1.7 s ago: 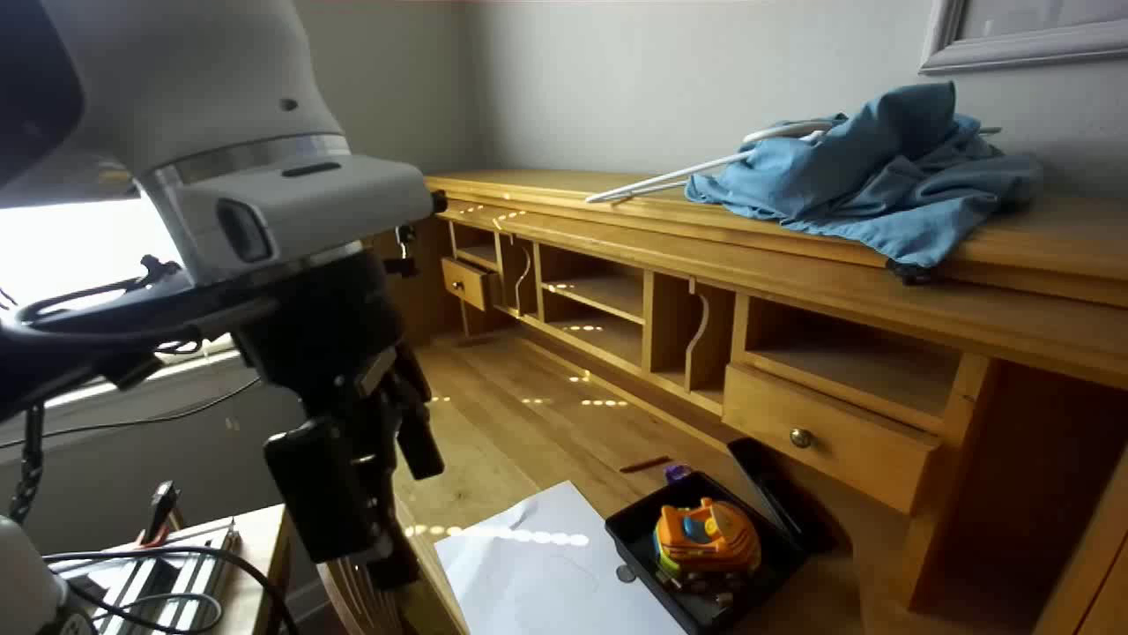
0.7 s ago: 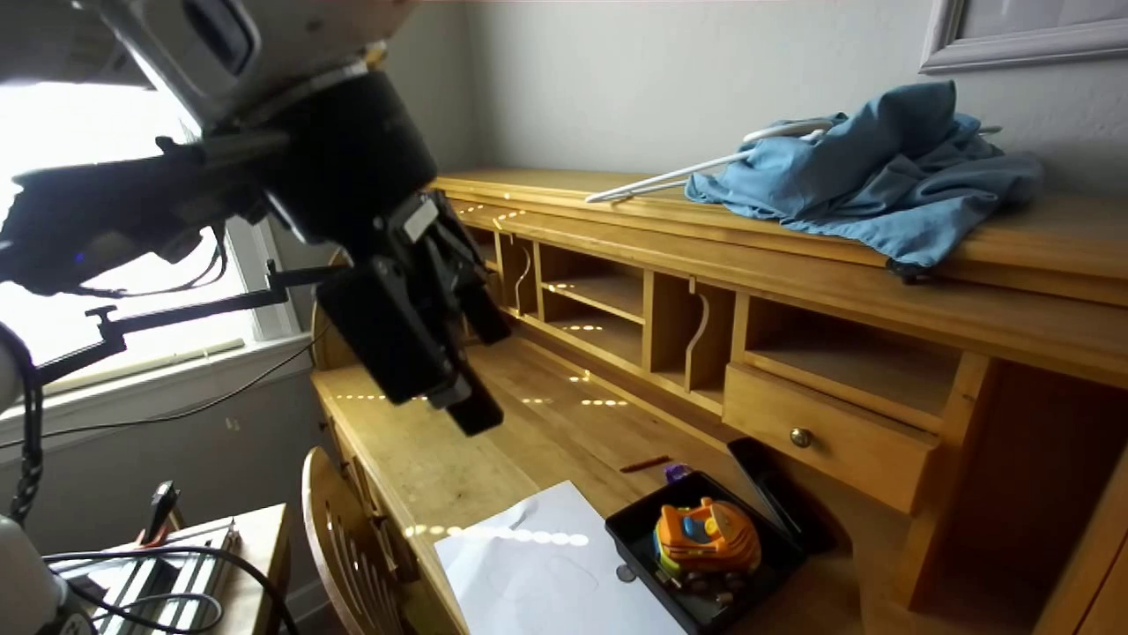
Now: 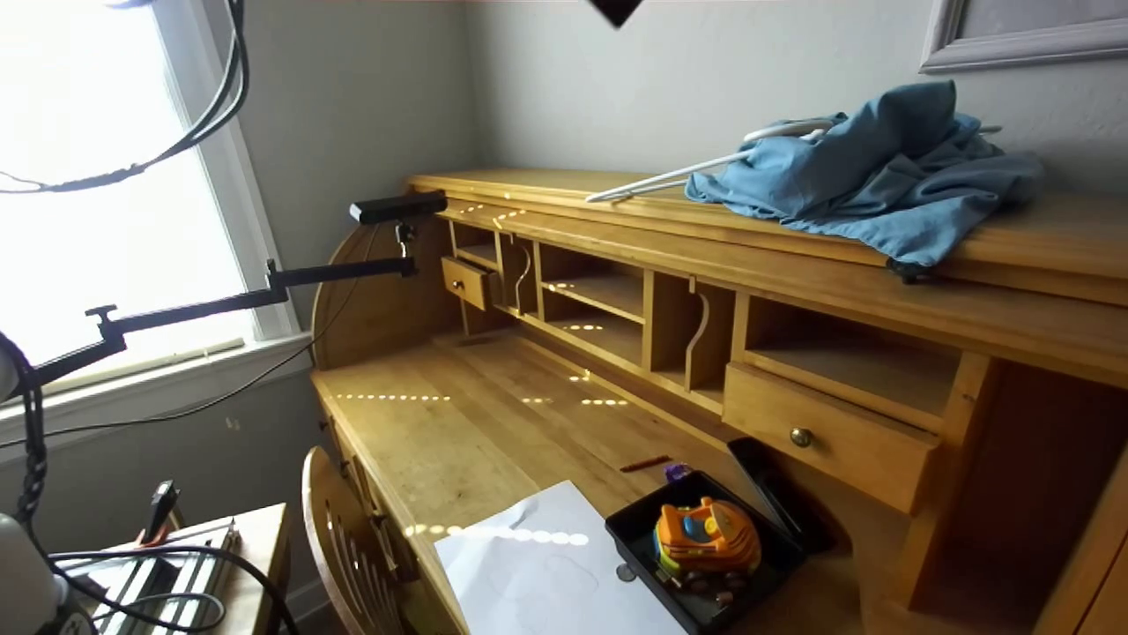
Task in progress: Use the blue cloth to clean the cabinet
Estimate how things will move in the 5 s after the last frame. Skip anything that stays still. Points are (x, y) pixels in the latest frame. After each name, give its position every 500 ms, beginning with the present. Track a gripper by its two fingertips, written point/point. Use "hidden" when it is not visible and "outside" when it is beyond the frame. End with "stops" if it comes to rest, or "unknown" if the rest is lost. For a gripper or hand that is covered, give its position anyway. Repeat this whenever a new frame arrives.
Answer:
blue cloth: (871, 175) (871, 175) (871, 175) (871, 175) (871, 175) (871, 175) (870, 175) (853, 171) (824, 165) (806, 162) (806, 162)
white clothes hanger: (798, 157) (798, 157) (798, 157) (798, 157) (798, 157) (798, 157) (798, 158) (787, 154) (770, 149) (756, 150) (756, 150)
gripper: (639, 4)/outside outside outside (775, 27)/(721, 15) (847, 63)/(779, 58) (887, 71)/(811, 69) (872, 155)/(797, 148) (831, 167)/(766, 158) (780, 148)/(723, 142) (776, 128)/(721, 120) (840, 6)/(772, 5)

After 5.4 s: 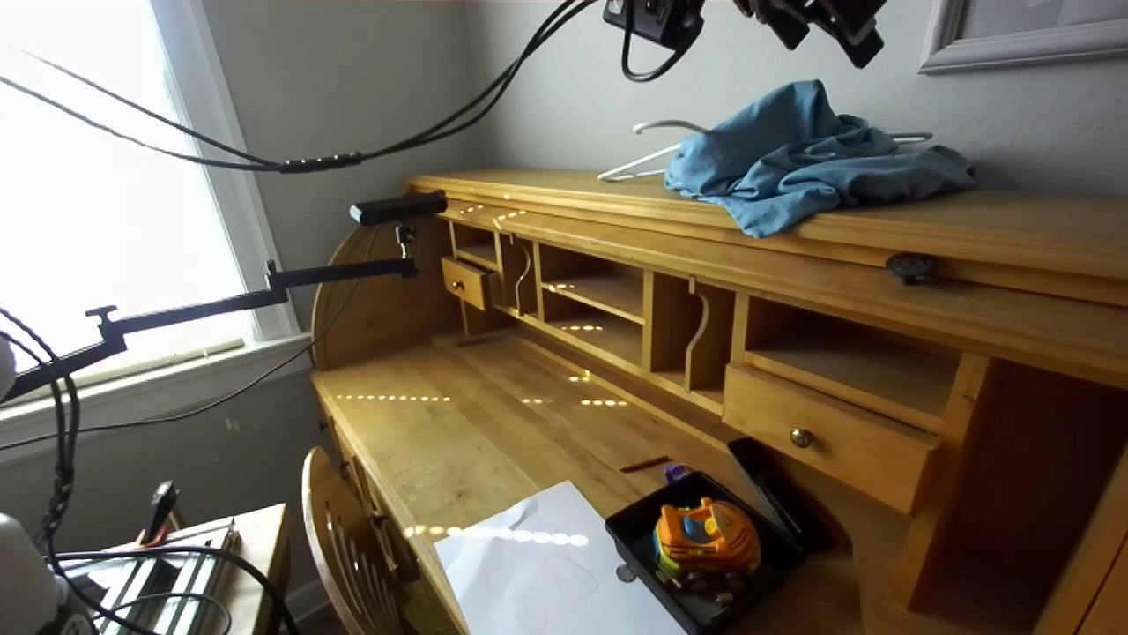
blue cloth: (806, 162) (806, 164) (806, 168) (783, 165) (717, 161) (643, 160) (662, 167) (724, 172) (732, 170) (645, 164) (592, 164)
white clothes hanger: (756, 150) (756, 150) (756, 153) (737, 153) (676, 152) (603, 155) (617, 159) (674, 160) (680, 157) (605, 156) (552, 159)
gripper: (871, 56)/(805, 42) (826, 177)/(774, 148) (808, 193)/(775, 173) (788, 192)/(781, 188) (691, 184)/(687, 183) (616, 181)/(612, 181) (670, 186)/(666, 185) (784, 196)/(780, 194) (737, 191)/(733, 189) (651, 184)/(648, 183) (607, 182)/(604, 181)

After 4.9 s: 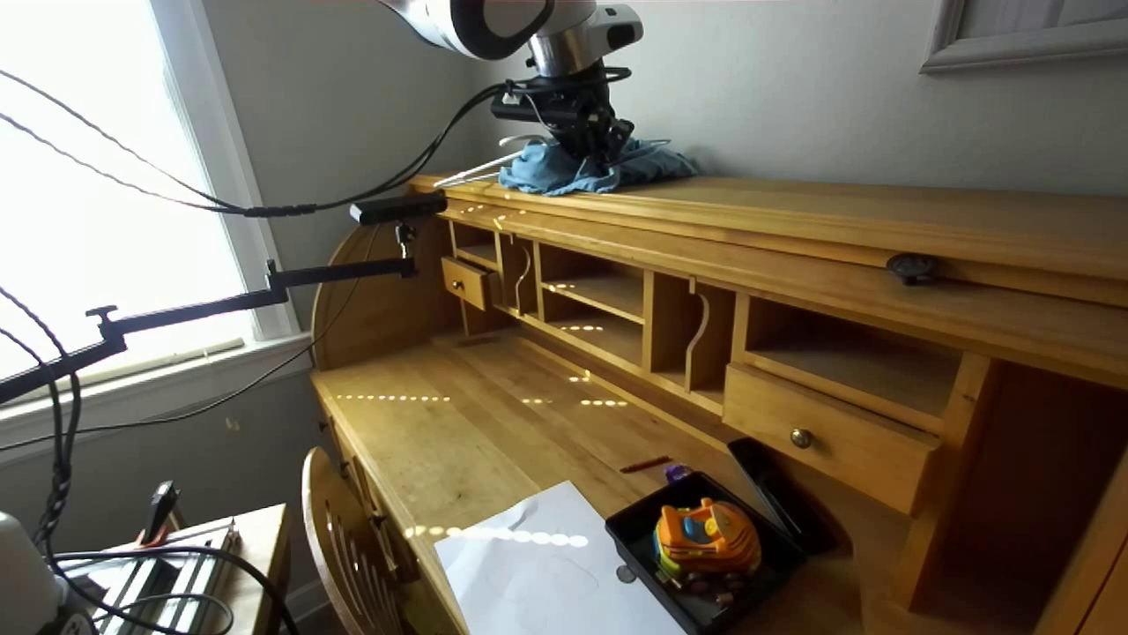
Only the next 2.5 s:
blue cloth: (592, 164) (659, 169) (776, 178) (843, 182) (798, 176) (798, 172)
white clothes hanger: (552, 159) (612, 160) (720, 162) (787, 159) (741, 157) (739, 156)
gripper: (608, 182)/(604, 181) (657, 183)/(653, 182) (818, 199)/(812, 197) (883, 208)/(878, 205) (811, 194)/(807, 191) (883, 133)/(848, 114)

